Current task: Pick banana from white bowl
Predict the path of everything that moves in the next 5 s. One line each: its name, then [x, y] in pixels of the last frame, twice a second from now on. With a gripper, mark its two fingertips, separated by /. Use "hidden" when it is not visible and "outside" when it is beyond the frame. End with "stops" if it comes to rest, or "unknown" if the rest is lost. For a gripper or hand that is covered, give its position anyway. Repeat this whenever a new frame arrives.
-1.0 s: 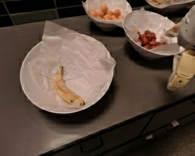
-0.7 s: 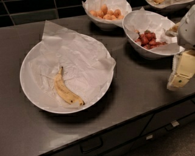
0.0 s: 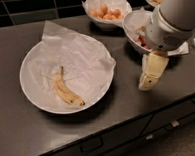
robot gripper: [143, 89]/[136, 31] [117, 92]/[107, 32] [90, 96]/[78, 33] [77, 94]/[72, 36] [74, 90]/[73, 39] [70, 87]/[72, 44] [66, 85]/[72, 49] [61, 84]/[70, 54] [58, 84]/[69, 57] [56, 89]/[69, 63] [55, 94]/[69, 70]

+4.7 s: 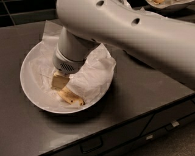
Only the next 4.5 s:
yellow banana: [65, 90] [65, 90] [65, 90] [65, 90] [65, 90] [65, 90] [65, 90] [66, 89] [62, 86] [59, 84]
white paper liner: [72, 65] [72, 65] [72, 65] [72, 65] [72, 65] [71, 65] [70, 65] [66, 65] [61, 65] [58, 66]
robot gripper: [56, 90]/[69, 66] [55, 95]/[69, 72] [56, 98]/[70, 77] [58, 99]/[69, 79] [59, 100]/[68, 82] [61, 100]/[68, 84] [62, 101]/[68, 87] [64, 99]/[68, 87] [62, 97]/[66, 85] [60, 95]/[64, 83]

